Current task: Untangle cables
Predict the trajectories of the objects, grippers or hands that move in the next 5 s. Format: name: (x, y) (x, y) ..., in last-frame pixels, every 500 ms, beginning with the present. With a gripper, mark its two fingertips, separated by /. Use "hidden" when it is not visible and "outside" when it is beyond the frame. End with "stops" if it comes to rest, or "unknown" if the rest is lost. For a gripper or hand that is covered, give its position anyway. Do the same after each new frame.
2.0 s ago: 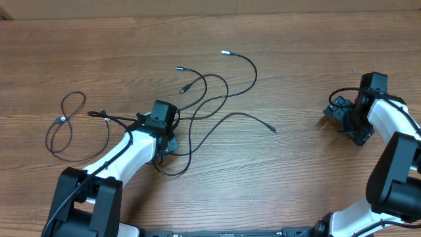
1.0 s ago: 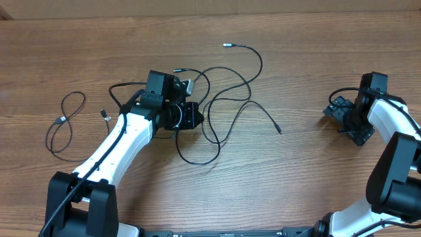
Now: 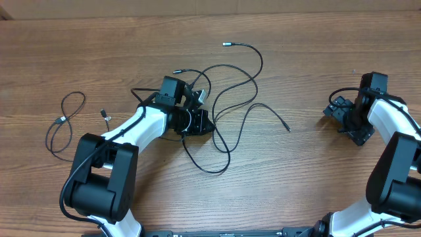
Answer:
black cable with silver plugs: (217, 108) (218, 108) (219, 107) (219, 107) (219, 107) (219, 107) (214, 108) stops
plain black USB cable: (236, 107) (238, 107) (240, 107) (241, 108) (241, 108) (241, 108) (237, 113) (235, 117) (235, 117) (236, 118) (239, 119)
robot's left gripper: (214, 128)/(214, 128) (218, 129)/(218, 129) (225, 131)/(225, 131) (223, 132)/(231, 132) (210, 138)/(222, 138) (214, 136)/(221, 135) (195, 146)/(195, 146) (183, 144)/(192, 143) (184, 135)/(193, 134) (196, 143)/(199, 143) (202, 137)/(203, 137)

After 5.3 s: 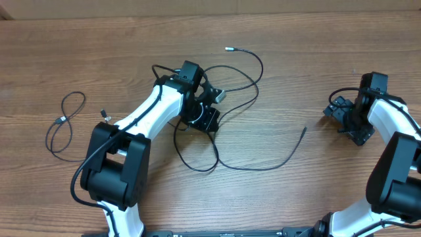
robot's left gripper: (217, 129)/(217, 129) (224, 128)/(224, 128) (225, 127)/(225, 128) (225, 128)/(225, 128) (227, 128)/(227, 128) (229, 128)/(229, 128) (228, 127)/(232, 129) (230, 127)/(230, 127) (229, 129)/(229, 129) (219, 126)/(219, 126) (215, 126)/(215, 126)
robot's right gripper: (328, 115)/(351, 136) (323, 108)/(341, 131) (294, 115)/(301, 130) (251, 110)/(258, 120) (237, 110)/(245, 120) (240, 115)/(240, 115) (237, 114)/(237, 114) (235, 113)/(235, 113) (235, 102)/(253, 123) (285, 109)/(302, 132) (293, 114)/(311, 137)

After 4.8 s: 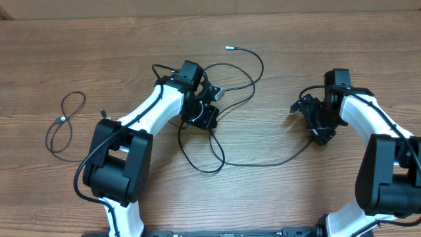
black cable with silver plugs: (214, 107) (214, 98) (215, 101) stops
plain black USB cable: (241, 118) (237, 111) (220, 64) (210, 36) hidden (91, 74) (84, 86) (84, 95) (83, 105) (81, 109) (75, 109)
robot's left gripper: (216, 125)/(216, 125) (218, 89)/(218, 89) (201, 20)/(201, 20) outside outside (53, 32)/(53, 32) (40, 94)/(40, 94) (46, 132)/(62, 118) (75, 119)/(89, 105) (110, 113)/(124, 104) (113, 111)/(114, 111)

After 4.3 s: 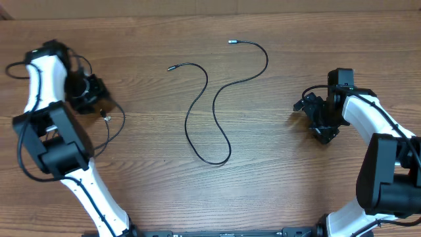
black cable with silver plugs: (216, 103) (216, 103) (216, 103) (216, 103) (216, 103) (216, 103) (216, 103) (216, 103) (216, 103) (219, 105) (223, 110)
plain black USB cable: (83, 109) (77, 109) (72, 109) stops
robot's left gripper: (99, 111)/(113, 100) (118, 110)/(119, 110) (91, 120)/(94, 117) (87, 121)/(94, 116) (88, 121)/(111, 107) (92, 112)/(121, 104) (144, 104)/(171, 101) (156, 111)/(182, 110) (174, 103)/(196, 101) (205, 99)/(227, 102) (214, 108)/(219, 110)

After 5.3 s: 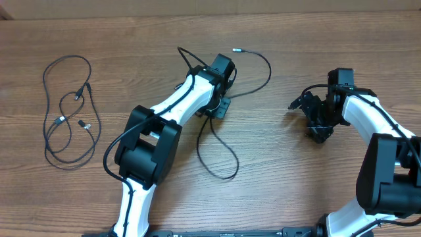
black cable with silver plugs: (222, 113) (220, 145) (220, 145) (221, 144) (223, 145) (225, 147) (225, 149) stops
robot's left gripper: (211, 114)/(212, 114) (200, 142)/(213, 147) (198, 125)/(222, 131) (208, 108)/(231, 112) (235, 126)/(253, 135) (237, 137)/(249, 145) (236, 148)/(239, 150) (231, 153)/(240, 160) (228, 142)/(236, 150) (228, 148)/(234, 154) (233, 152)/(235, 154)
robot's right gripper: (290, 110)/(307, 134) (290, 110)/(307, 134) (290, 110)/(307, 134) (290, 110)/(307, 134) (282, 106)/(300, 129) (278, 106)/(296, 128) stops

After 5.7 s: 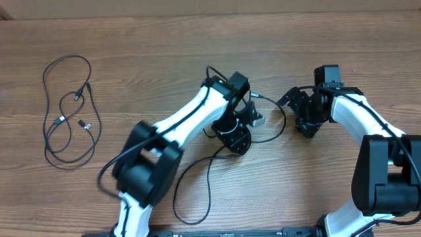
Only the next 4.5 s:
black cable with silver plugs: (227, 153) (227, 153) (227, 153) (227, 153) (227, 153) (227, 155) (225, 156) (224, 133) (225, 120) (228, 122)
robot's left gripper: (237, 148)/(244, 154) (209, 142)/(227, 154) (186, 162)/(212, 172) (191, 160)/(213, 168) (203, 149)/(220, 159) (218, 159)/(220, 161) (216, 160)/(216, 160) (202, 111)/(203, 111) (186, 51)/(186, 51) (222, 84)/(222, 84)
robot's right gripper: (278, 105)/(296, 127) (278, 105)/(296, 127) (278, 105)/(296, 127) (278, 105)/(296, 127) (278, 105)/(296, 127) (278, 105)/(296, 127) (278, 105)/(296, 127) (278, 105)/(296, 127) (278, 105)/(296, 127) (255, 108)/(275, 128)

